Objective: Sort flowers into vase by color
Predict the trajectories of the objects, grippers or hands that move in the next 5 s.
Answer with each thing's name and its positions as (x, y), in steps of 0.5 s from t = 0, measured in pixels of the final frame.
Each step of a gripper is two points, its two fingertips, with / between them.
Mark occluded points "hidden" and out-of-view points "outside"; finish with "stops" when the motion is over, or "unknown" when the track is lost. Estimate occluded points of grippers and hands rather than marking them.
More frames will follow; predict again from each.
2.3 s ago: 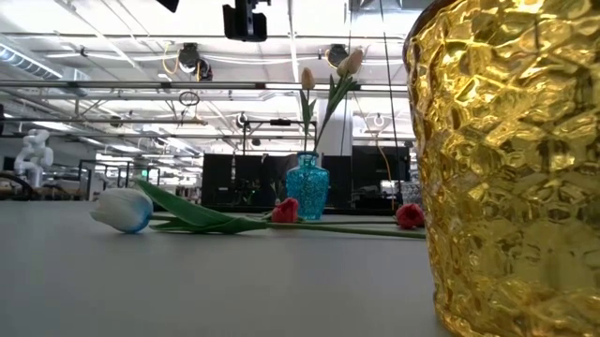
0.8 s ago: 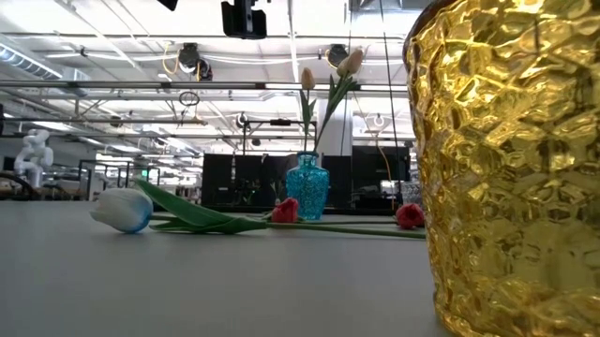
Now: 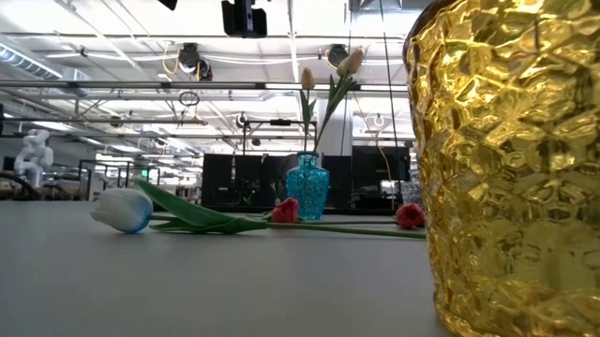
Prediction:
robot's left gripper: outside outside outside outside outside outside (234, 9)/outside (227, 47)/(226, 35) (230, 65)/(229, 54) (232, 59)/(231, 48) (232, 59)/(231, 48)
robot's right gripper: outside outside outside outside outside outside outside (504, 24)/(504, 24) (498, 26)/(498, 26) (485, 30)/(485, 30) (462, 34)/(462, 34)

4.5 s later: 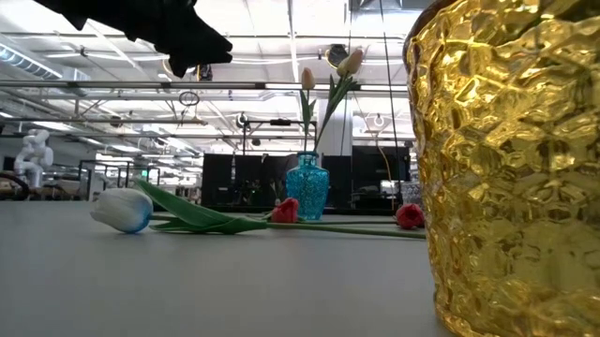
red tulip with green stem: hidden hidden (414, 11) (407, 39) (399, 64) (399, 75) (427, 66) hidden hidden (422, 73) (420, 82)
robot's left gripper: (232, 59)/(231, 48) (232, 59)/(231, 48) (231, 61)/(230, 51) (229, 62)/(227, 52) (229, 62)/(227, 52) (229, 63)/(227, 52) (228, 63)/(228, 53) (229, 68)/(229, 57) (236, 73)/(236, 63) stops
robot's right gripper: (485, 30)/(485, 30) (462, 34)/(462, 34) (413, 40)/(413, 40) (416, 58)/(416, 58) (398, 85)/(398, 85) (393, 94)/(393, 94) (425, 86)/(425, 86) (432, 84)/(432, 84) (425, 88)/(425, 88) (414, 100)/(414, 100) (412, 110)/(412, 110)

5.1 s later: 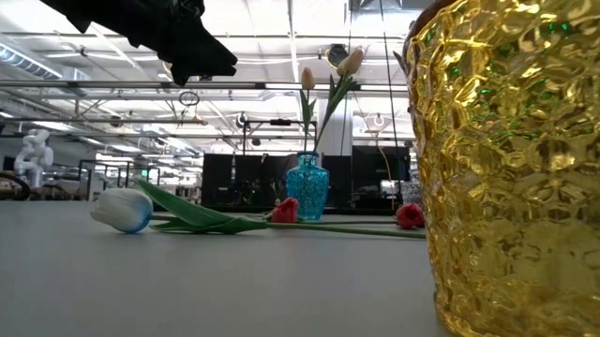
red tulip with green stem: (420, 84) (418, 94) (414, 105) (412, 115) (410, 122) (409, 129) stops
robot's left gripper: (236, 72)/(236, 62) (236, 72)/(236, 62) (236, 72)/(236, 62) (236, 72)/(236, 62) (236, 72)/(236, 62) (236, 72)/(236, 62) (235, 73)/(235, 63) (233, 66)/(232, 54) (229, 55)/(225, 42) (229, 56)/(226, 43) (229, 64)/(226, 51)
robot's right gripper: (411, 113)/(411, 113) (409, 120)/(409, 120) (410, 134)/(410, 134) (410, 140)/(410, 140) (409, 137)/(410, 137) (407, 136)/(412, 138) (408, 134)/(415, 137) (430, 113)/(436, 116) (449, 91)/(450, 96) (446, 41)/(443, 47) (420, 91)/(410, 89)

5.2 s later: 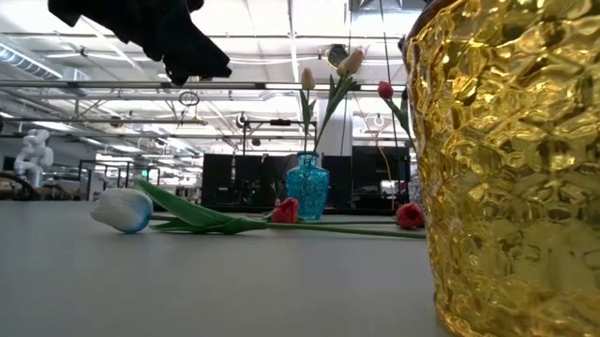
red tulip with green stem: (415, 216) (415, 216) (415, 216) (415, 216) (416, 216) (417, 217) (414, 217) (406, 215) (379, 171) (383, 96) (415, 19)
robot's right gripper: (416, 108)/(404, 103) (411, 143)/(395, 135) (412, 178)/(393, 171) (415, 195)/(396, 188) (416, 206)/(397, 199) (420, 231)/(400, 225) (414, 230)/(407, 227) (412, 225)/(412, 225) (376, 197)/(376, 197) (356, 48)/(356, 48) outside

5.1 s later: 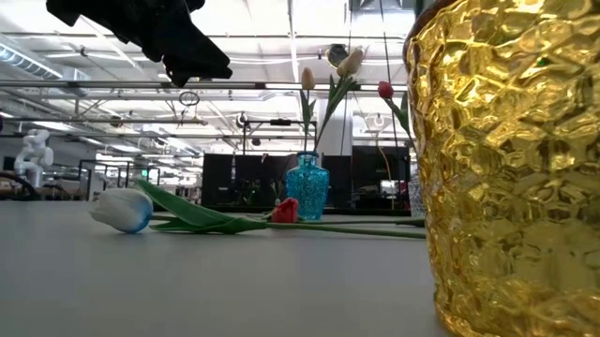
red tulip with green stem: (421, 4) hidden (433, 14) (429, 19) hidden hidden hidden hidden hidden hidden hidden
robot's left gripper: (231, 75)/(227, 63) (231, 75)/(228, 64) (231, 75)/(227, 65) (231, 75)/(227, 65) (230, 76)/(227, 66) (234, 88)/(231, 78) (236, 91)/(233, 82) (236, 91)/(233, 81) (237, 90)/(234, 80) (237, 87)/(233, 76) (237, 83)/(233, 71)
robot's right gripper: outside (440, 9)/(440, 9) (427, 31)/(427, 31) (419, 33)/(419, 33) (449, 9)/(449, 9) (464, 19)/(464, 19) (461, 22)/(461, 22) (453, 30)/(453, 30) (445, 38)/(445, 38) (437, 52)/(437, 52) (428, 64)/(428, 64)

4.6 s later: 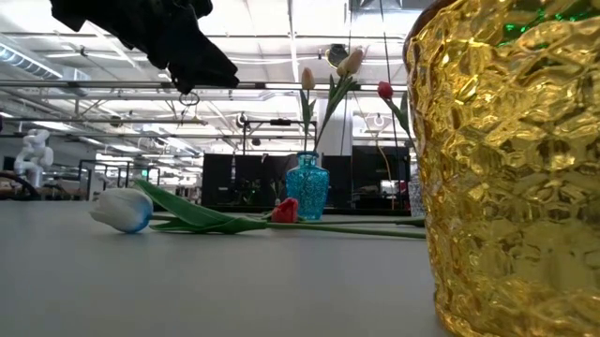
robot's left gripper: (237, 83)/(234, 72) (237, 83)/(233, 71) (234, 79)/(230, 68) (234, 79)/(229, 67) (235, 77)/(231, 65) (237, 74)/(233, 62) (238, 73)/(234, 61) (237, 72)/(232, 60) (234, 69)/(229, 56) stops
robot's right gripper: (435, 55)/(435, 55) (427, 66)/(427, 66) (428, 69)/(435, 70) (432, 68)/(443, 70) (451, 60)/(460, 65) (445, 63)/(453, 69) (431, 65)/(443, 68) (425, 78)/(442, 78) (418, 74)/(434, 78) (425, 88)/(439, 92) (443, 107)/(454, 109)

